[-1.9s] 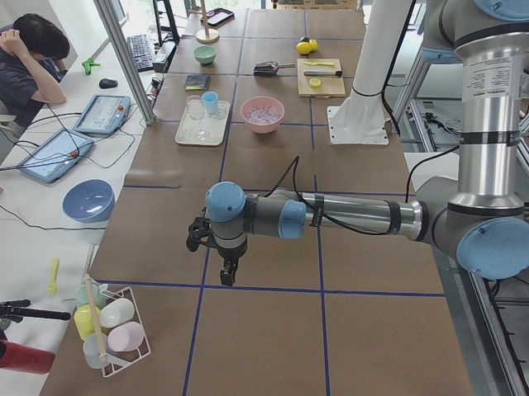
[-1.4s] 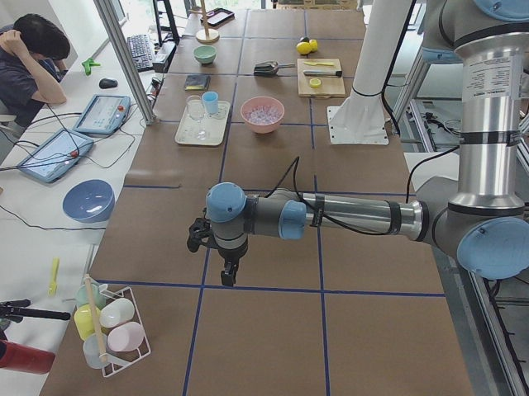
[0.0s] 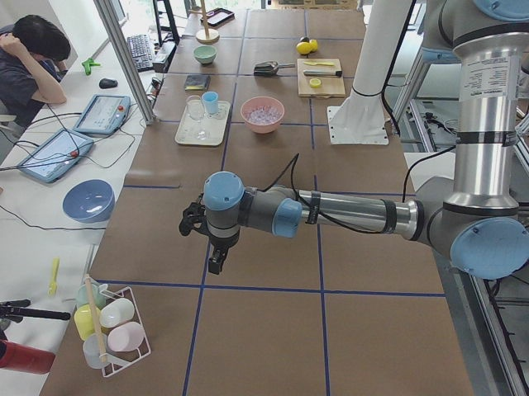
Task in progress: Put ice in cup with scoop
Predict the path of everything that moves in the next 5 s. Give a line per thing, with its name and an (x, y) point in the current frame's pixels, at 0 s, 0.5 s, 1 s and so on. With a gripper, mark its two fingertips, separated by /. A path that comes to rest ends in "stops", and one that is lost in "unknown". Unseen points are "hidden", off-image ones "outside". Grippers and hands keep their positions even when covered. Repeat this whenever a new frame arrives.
robot's left gripper: (218, 269)/(229, 242) (209, 251)/(222, 225) (191, 229)/(211, 208) (201, 205)/(224, 191) (221, 174)/(243, 167) (236, 154)/(257, 151) (244, 143)/(264, 142) (246, 138)/(265, 138) stops
robot's right gripper: (271, 9)/(268, 3) (270, 11)/(267, 4) (270, 13)/(267, 6) (270, 14)/(267, 8) (270, 14)/(266, 8) (268, 19)/(264, 13) (266, 23)/(263, 17) (264, 27)/(262, 21) (265, 31)/(263, 25) (266, 45)/(265, 39) (277, 58)/(278, 52)

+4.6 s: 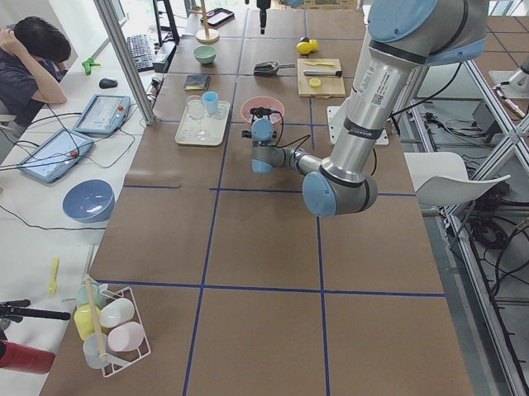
robot's right gripper: (267, 48)/(267, 42) (279, 61)/(280, 54) (288, 69)/(289, 61) (291, 73)/(292, 66) (293, 76)/(293, 70) (292, 74)/(292, 72) (287, 68)/(285, 66) (284, 64)/(282, 63) (284, 65)/(281, 63) (287, 66)/(284, 64) (291, 67)/(288, 65)

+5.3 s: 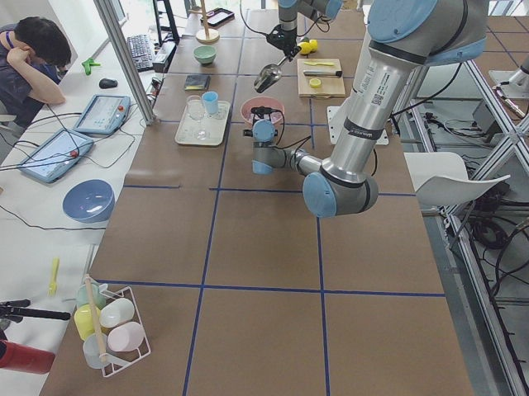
metal scoop: (269, 76) (270, 81) (271, 86) (272, 90) (271, 93) (270, 96) (269, 100) (268, 104) stops
robot's right gripper: (292, 64)/(288, 62) (290, 63)/(287, 61) (290, 64)/(286, 62) (290, 67)/(286, 65) (289, 69)/(285, 67) (287, 74)/(283, 73) (284, 82)/(281, 80) (282, 89)/(279, 87) (281, 94)/(277, 93) (282, 95)/(278, 94) (281, 99)/(277, 98)

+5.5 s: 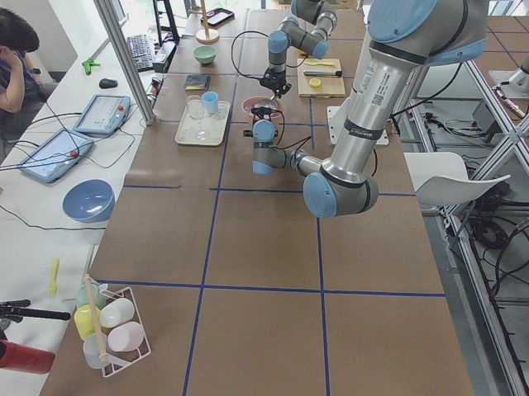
metal scoop: (264, 106) (259, 97) (254, 89) (248, 82) (238, 79) (227, 77) (225, 73) (224, 70) stops
clear ice cubes: (260, 107) (255, 99) (250, 91) (244, 84) (234, 81) (223, 79) (219, 79) (216, 81) (213, 85) (210, 99) (210, 101)
robot's right gripper: (281, 100)/(277, 98) (282, 97)/(278, 95) (280, 89)/(276, 88) (276, 80)/(274, 78) (269, 71)/(267, 69) (257, 73)/(255, 70) (251, 72)/(249, 69) (250, 62)/(248, 59) (250, 52)/(247, 49) stops

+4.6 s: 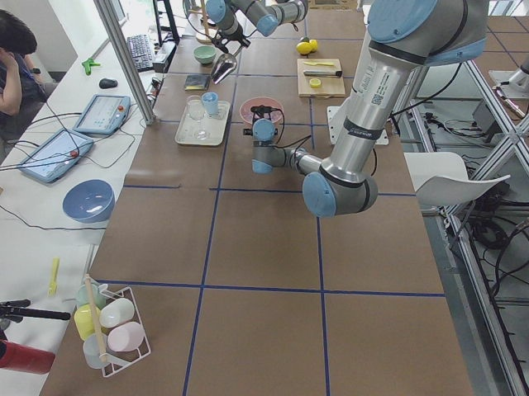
metal scoop: (225, 66) (224, 67) (223, 67) (222, 68) (222, 67) (221, 65) (221, 61) (220, 59) (222, 53) (227, 42) (232, 32)
robot's right gripper: (249, 50)/(246, 47) (249, 49)/(246, 47) (248, 49)/(245, 47) (242, 46)/(239, 44) (241, 45)/(238, 43) (242, 44)/(238, 42) (243, 42)/(240, 40) (242, 40)/(239, 38) (241, 38)/(238, 35) (244, 32)/(242, 30) (262, 27)/(261, 25)

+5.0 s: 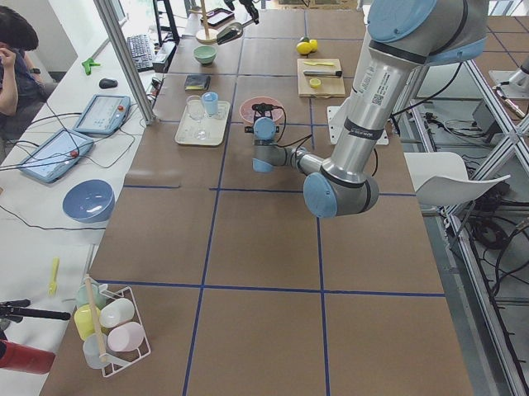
metal scoop: (231, 32) (239, 33) (247, 33) (256, 44) (264, 59) (265, 63) (265, 66) stops
robot's right gripper: (262, 27)/(260, 25) (270, 28)/(269, 26) (275, 39)/(275, 37) (283, 52)/(283, 50) (290, 64)/(290, 62) (290, 73)/(290, 71) (289, 75)/(289, 73) (286, 75)/(287, 67) (274, 63)/(275, 55) (264, 43)/(263, 35) (267, 23)/(264, 15)

